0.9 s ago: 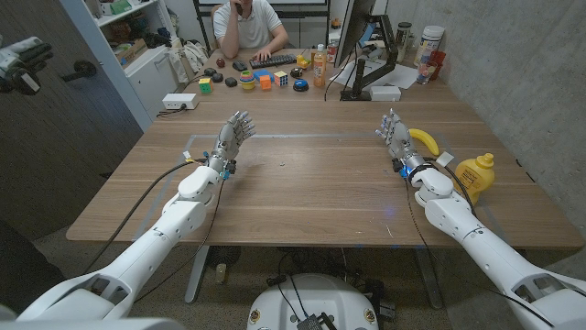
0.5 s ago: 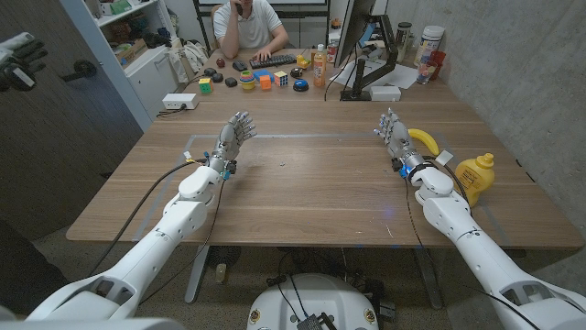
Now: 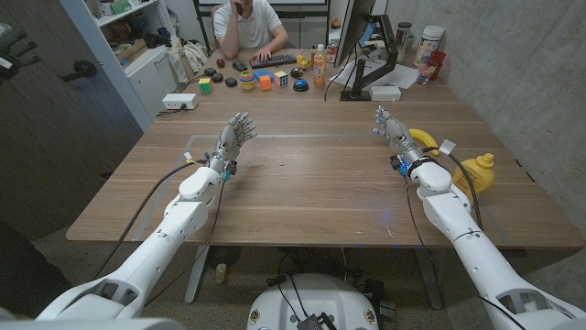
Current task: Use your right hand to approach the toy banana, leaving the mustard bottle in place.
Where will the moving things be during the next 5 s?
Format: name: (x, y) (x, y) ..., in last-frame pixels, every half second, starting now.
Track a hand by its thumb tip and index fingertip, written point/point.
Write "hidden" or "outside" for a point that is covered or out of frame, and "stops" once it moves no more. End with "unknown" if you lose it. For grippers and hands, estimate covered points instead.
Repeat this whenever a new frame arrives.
right robot hand: (379, 106)/(377, 111) (365, 107)/(370, 106) (360, 110)/(371, 101) (357, 114)/(374, 98) (361, 115)/(382, 93) (375, 111)/(397, 88) (384, 113)/(407, 91) (392, 121)/(414, 101) (399, 129)/(422, 112) (404, 136)/(429, 121) (407, 138)/(431, 125)
gloved human hand: (10, 27)/(26, 34) (14, 30)/(29, 35) (15, 40)/(38, 35) (16, 53)/(49, 33) (21, 59)/(60, 30) (34, 54)/(73, 26) (51, 64)/(92, 36) (67, 76)/(112, 51) (79, 82)/(125, 62) (88, 87)/(134, 70) (91, 85)/(137, 70)

